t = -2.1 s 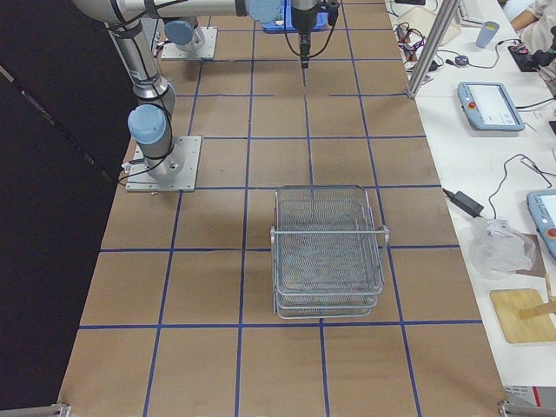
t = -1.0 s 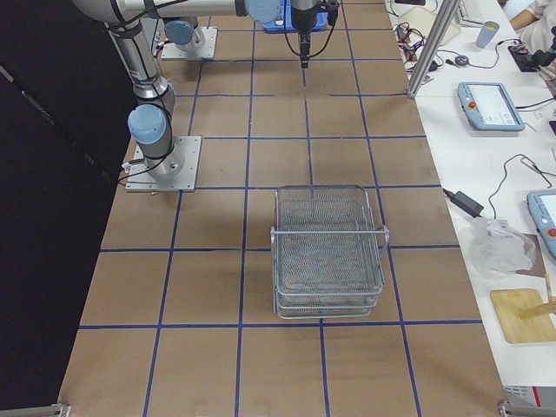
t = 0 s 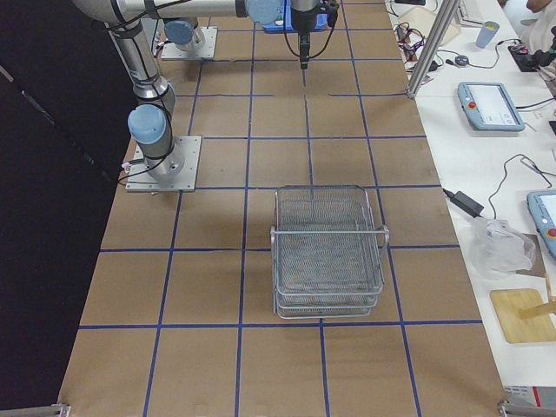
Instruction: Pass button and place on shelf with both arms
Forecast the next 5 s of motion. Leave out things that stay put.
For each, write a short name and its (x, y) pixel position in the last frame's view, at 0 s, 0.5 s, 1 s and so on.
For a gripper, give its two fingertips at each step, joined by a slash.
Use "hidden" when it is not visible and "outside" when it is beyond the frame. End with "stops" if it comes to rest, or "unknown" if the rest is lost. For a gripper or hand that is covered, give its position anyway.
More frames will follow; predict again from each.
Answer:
robot's left gripper: outside outside outside outside outside outside outside (301, 5)/(317, 3) (300, 12)/(316, 10) (298, 14)/(314, 13) (297, 16)/(313, 15)

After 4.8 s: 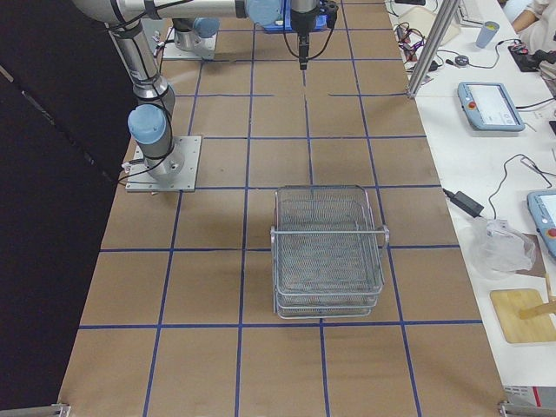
robot's left gripper: (297, 15)/(313, 14) (297, 17)/(313, 16) (296, 18)/(311, 17) (298, 20)/(307, 20) (296, 19)/(303, 19) (301, 11)/(308, 11) (310, 5)/(319, 5) (310, 18)/(320, 18) (307, 36)/(317, 36) (307, 42)/(318, 42) (308, 45)/(318, 44)
robot's right gripper: (303, 52)/(303, 70) (303, 52)/(303, 70) (303, 52)/(303, 70) (303, 52)/(303, 70) (303, 52)/(303, 70) (303, 52)/(303, 69) (302, 51)/(304, 69) (301, 46)/(307, 64) (299, 45)/(315, 59) (298, 49)/(321, 58) (292, 48)/(318, 48)

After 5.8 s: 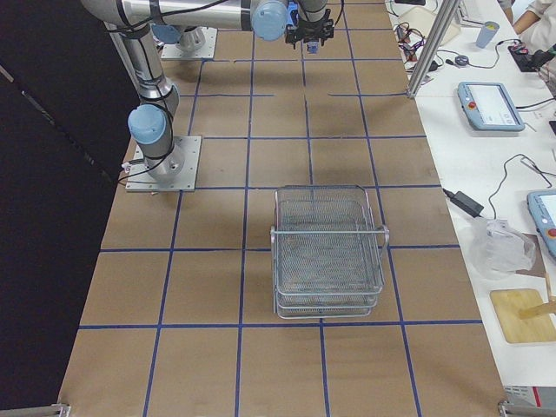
red push button with blue base: (312, 45) (312, 45) (311, 44) (312, 44) (312, 43) (313, 42) (316, 46) (319, 51) (324, 63) (332, 90) (332, 138)
robot's left gripper: (305, 45)/(316, 45) (305, 45)/(315, 44) (304, 44)/(315, 44) (304, 44)/(315, 43) (304, 43)/(315, 43) (304, 43)/(315, 42) (301, 42)/(318, 41) (299, 36)/(323, 34) (311, 24)/(334, 20) (299, 5)/(317, 9) outside
robot's right gripper: (295, 47)/(321, 44) (297, 47)/(322, 46) (297, 47)/(322, 46) (296, 45)/(321, 45) (302, 47)/(319, 46) (307, 47)/(318, 46) (309, 47)/(320, 46) (309, 49)/(320, 48) (318, 66)/(329, 65) (326, 93)/(338, 93) (334, 143)/(347, 142)

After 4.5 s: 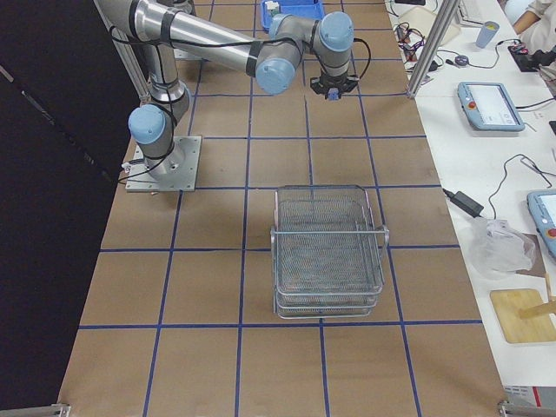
red push button with blue base: (333, 92) (332, 141) (331, 187) (326, 195) (321, 204) (318, 209) stops
robot's left gripper: (299, 4)/(316, 8) outside outside outside outside stops
robot's right gripper: (327, 95)/(339, 95) (334, 147)/(347, 146) (325, 191)/(338, 191) (318, 203)/(331, 204) (314, 208)/(328, 210) (304, 202)/(333, 207) (306, 145)/(334, 153) (300, 81)/(324, 91) (300, 54)/(314, 67) (309, 50)/(314, 67) (311, 52)/(310, 70)

